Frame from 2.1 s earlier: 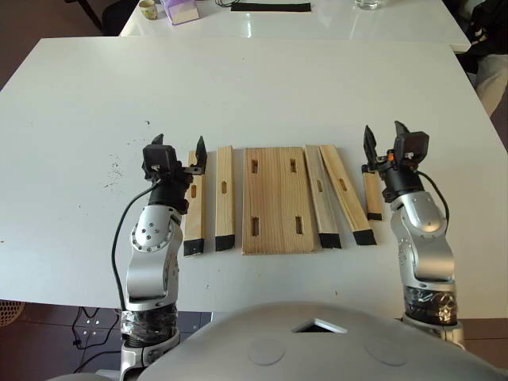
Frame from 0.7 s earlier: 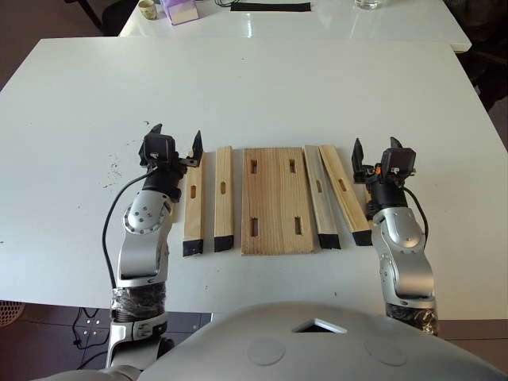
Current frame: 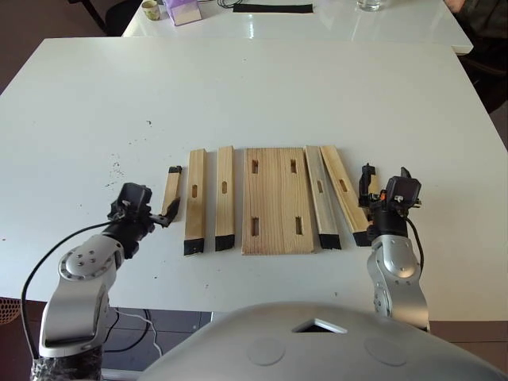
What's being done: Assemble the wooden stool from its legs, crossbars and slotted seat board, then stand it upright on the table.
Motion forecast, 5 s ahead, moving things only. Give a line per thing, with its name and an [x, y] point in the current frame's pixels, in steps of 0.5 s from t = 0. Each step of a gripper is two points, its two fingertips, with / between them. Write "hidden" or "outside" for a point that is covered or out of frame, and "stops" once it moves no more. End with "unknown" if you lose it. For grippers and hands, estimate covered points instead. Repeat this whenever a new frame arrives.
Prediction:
wooden leg with black tip: [346, 194] [346, 194] [346, 194] [346, 194] [346, 194] [346, 194] [346, 194] [345, 196] [344, 198] [346, 205] [342, 203]
short wooden crossbar: [171, 194] [171, 194] [167, 155] [233, 104] [330, 124] [334, 143] [355, 130] [356, 150] [358, 171] [361, 185] [352, 181]
left gripper: [143, 190]/[179, 198] [146, 198]/[179, 203] [155, 164]/[171, 167] [213, 117]/[229, 128] [299, 140]/[310, 159] [303, 155]/[312, 176] [272, 148]/[283, 168] [269, 149]/[280, 170] [265, 150]/[277, 171] [266, 151]/[278, 172] [269, 152]/[281, 174]
right gripper: [367, 164]/[402, 167] [369, 160]/[404, 162] [378, 140]/[416, 141] [364, 132]/[393, 116] [332, 154]/[339, 120] [328, 163]/[328, 137] [344, 141]/[347, 121] [348, 160]/[348, 142] [351, 180]/[350, 163] [354, 195]/[352, 178] [343, 199]/[348, 178]

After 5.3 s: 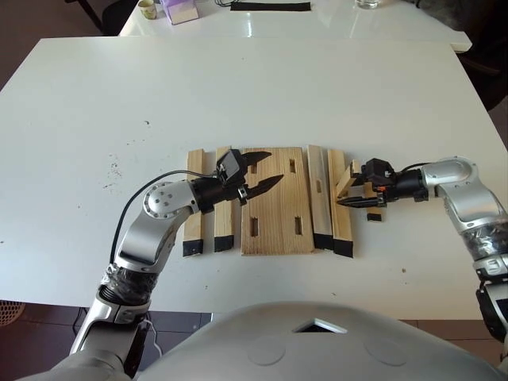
wooden leg with black tip: [340, 202] [340, 202] [340, 202] [340, 202] [340, 202] [346, 200] [350, 182] [328, 164] [298, 146] [269, 129] [236, 139]
short wooden crossbar: [347, 179] [347, 179] [347, 179] [347, 179] [347, 179] [355, 179] [365, 161] [368, 139] [369, 118] [370, 96] [330, 123]
left gripper: [271, 153]/[283, 175] [240, 156]/[256, 175] [242, 158]/[257, 177] [245, 159]/[260, 178] [246, 160]/[262, 178] [245, 164]/[261, 181] [242, 157]/[259, 173] [253, 141]/[266, 161] [267, 124]/[275, 148] [281, 107]/[284, 136] [258, 121]/[261, 150]
right gripper: [337, 202]/[346, 177] [348, 233]/[360, 209] [338, 223]/[359, 211] [332, 218]/[354, 207] [333, 215]/[354, 204] [340, 223]/[362, 212] [349, 208]/[371, 200] [343, 199]/[361, 185] [334, 193]/[347, 169] [324, 187]/[333, 154] [351, 177]/[361, 151]

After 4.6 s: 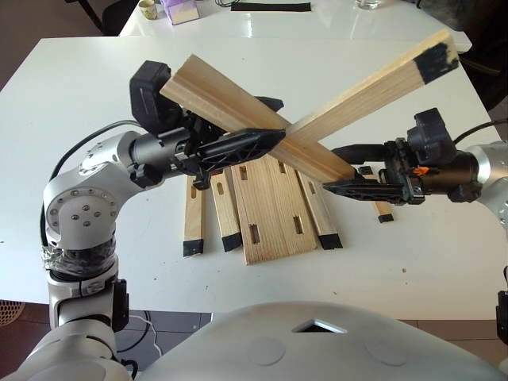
slotted wooden seat board: [271, 204] [271, 204] [271, 204] [273, 201] [272, 194] [270, 178] stops
wooden leg with black tip: [194, 202] [194, 202] [194, 202] [194, 202] [194, 202] [194, 202] [194, 202] [194, 208] [180, 189] [176, 180] [175, 176]
wooden leg with black tip: [264, 125] [230, 142] [214, 190] [220, 204] [227, 207] [227, 191] stops
short wooden crossbar: [371, 92] [320, 131] [281, 194] [280, 205] [283, 208] [280, 186] [279, 182] stops
left gripper: [283, 104]/[286, 133] [251, 125]/[255, 154] [234, 175]/[238, 205] [237, 189]/[240, 217] [245, 195]/[247, 223] [224, 181]/[230, 206] [196, 192]/[212, 211] [182, 212]/[202, 229] [162, 186]/[182, 200] [160, 182]/[177, 193] [163, 187]/[178, 194]
right gripper: [322, 186]/[330, 151] [359, 175]/[369, 151] [371, 172]/[386, 154] [368, 176]/[383, 156] [368, 178]/[383, 158] [362, 180]/[377, 160] [365, 192]/[383, 174] [366, 196]/[384, 179] [364, 200]/[382, 184] [362, 202]/[380, 186] [360, 204]/[379, 187]

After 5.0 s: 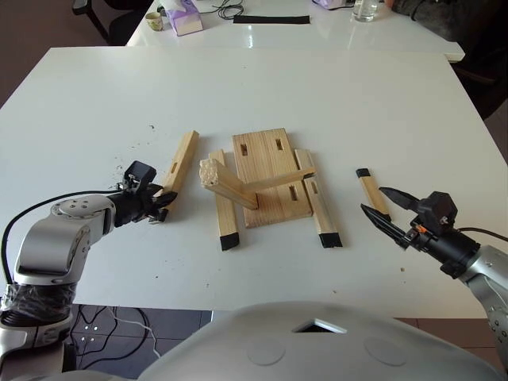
wooden leg with black tip: [175, 176] [179, 176] [181, 176] [183, 165] [215, 129] [269, 76] [317, 36] [348, 48] [394, 37] [343, 104] [344, 144]
left gripper: [163, 187]/[178, 194] [166, 184]/[179, 190] [167, 183]/[187, 191] [170, 177]/[189, 183] [194, 143]/[214, 160] [233, 90]/[255, 126] [266, 52]/[289, 104] [277, 75]/[296, 125] [205, 13]/[233, 44] [220, 144]/[232, 170] [223, 158]/[231, 183]
right gripper: [360, 204]/[379, 187] [360, 206]/[378, 190] [359, 208]/[378, 191] [363, 202]/[382, 185] [361, 158]/[378, 138] [354, 89]/[369, 64] [344, 39]/[355, 7] [324, 67]/[321, 21] [352, 64]/[367, 33] [317, 125]/[325, 103] [318, 163]/[324, 141]

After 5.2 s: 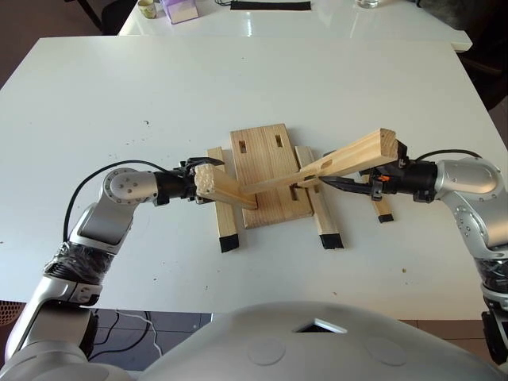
slotted wooden seat board: [269, 175] [270, 176] [274, 188] [275, 191] [274, 192] [274, 192] [274, 192] stops
wooden leg with black tip: [344, 160] [348, 180] [349, 194] [349, 197] [345, 197] [338, 197] [333, 194] [332, 186] [333, 190] stops
wooden leg with black tip: [222, 198] [222, 198] [222, 198] [214, 208] [209, 214] stops
wooden leg with black tip: [227, 188] [226, 190] [216, 199] [220, 206] [220, 209] [220, 208] [220, 205] [221, 201] stops
short wooden crossbar: [279, 182] [279, 183] [275, 203] [278, 207] [279, 209] [278, 207] [278, 203] stops
left gripper: [225, 163]/[230, 189] [225, 163]/[230, 190] [225, 162]/[229, 190] [223, 183]/[224, 216] [231, 194]/[230, 229] [238, 192]/[238, 227] [236, 186]/[236, 219] [231, 169]/[234, 200] [300, 145]/[296, 170] [321, 162]/[311, 186] [313, 134]/[306, 158]
right gripper: [318, 178]/[323, 156] [321, 198]/[324, 172] [320, 214]/[321, 189] [322, 218]/[323, 191] [319, 218]/[320, 192] [315, 217]/[316, 192] [312, 215]/[315, 191] [312, 208]/[315, 186] [312, 228]/[311, 206] [311, 227]/[310, 208] [311, 220]/[310, 205]

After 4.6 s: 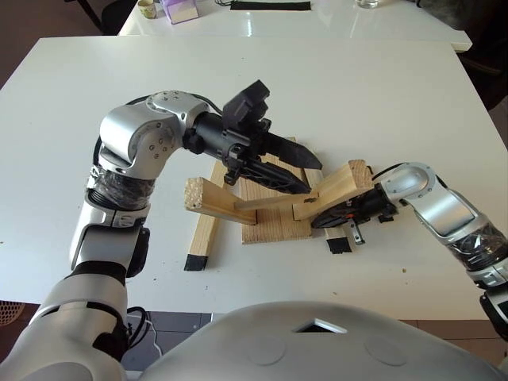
slotted wooden seat board: [272, 189] [272, 188] [272, 188] [270, 186] [270, 179] [278, 177] [280, 177] stops
wooden leg with black tip: [333, 190] [333, 189] [333, 189] [326, 185] [322, 179] [331, 175] [341, 173] [340, 173] [339, 174] [337, 175] [327, 179]
greyish wooden leg with black tip: [324, 199] [325, 199] [325, 199] [325, 199] [325, 199] [329, 199] stops
wooden leg with black tip: [220, 202] [220, 200] [220, 198] [217, 192] [218, 180] [227, 175] [240, 179] [240, 179] [240, 179] [238, 165] [229, 164]
short wooden crossbar: [277, 201] [276, 200] [276, 200] [272, 195] [271, 187] [279, 184] [289, 185] [289, 185] [289, 185] [287, 178] [277, 179]
left gripper: [322, 167]/[311, 190] [311, 126]/[305, 150] [230, 126]/[248, 146] [177, 133]/[214, 149] [183, 126]/[220, 142] [201, 128]/[236, 145] [193, 118]/[228, 138] [157, 101]/[198, 118] [168, 106]/[207, 121] [191, 137]/[221, 160] [206, 159]/[232, 183]
right gripper: [311, 225]/[310, 208] [311, 219]/[311, 205] [336, 196]/[345, 181] [349, 155]/[364, 148] [352, 138]/[367, 135] [344, 96]/[361, 94] [380, 102]/[397, 101] [437, 29]/[459, 30] [330, 66]/[347, 60] outside [311, 171]/[332, 157]

